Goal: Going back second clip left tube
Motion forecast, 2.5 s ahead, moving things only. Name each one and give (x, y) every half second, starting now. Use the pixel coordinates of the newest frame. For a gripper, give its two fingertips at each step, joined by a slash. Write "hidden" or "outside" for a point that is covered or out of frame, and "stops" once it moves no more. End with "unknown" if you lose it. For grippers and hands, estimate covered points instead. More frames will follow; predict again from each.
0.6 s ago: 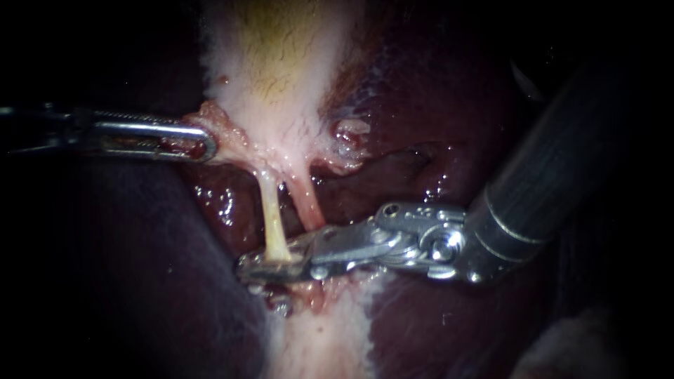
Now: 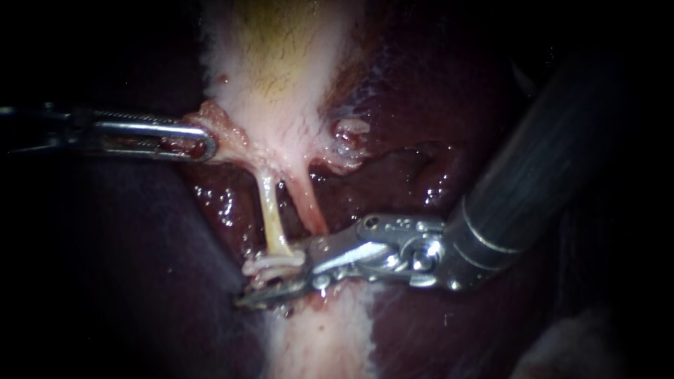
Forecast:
white surgical clip: (274, 262) (283, 245) (284, 246) (284, 246) (289, 246) (295, 246)
gallbladder with two tubes: (280, 103) (280, 103) (280, 103) (280, 103) (287, 105) (295, 108)
left gripper: (215, 142)/(207, 154) (215, 142)/(207, 154) (214, 143)/(207, 154) (214, 143)/(207, 155) (228, 148)/(221, 160) (246, 154)/(239, 166)
right gripper: (249, 261)/(235, 302) (260, 223)/(252, 279) (316, 206)/(310, 266) (371, 189)/(369, 252) (390, 183)/(389, 248) (400, 180)/(401, 247)

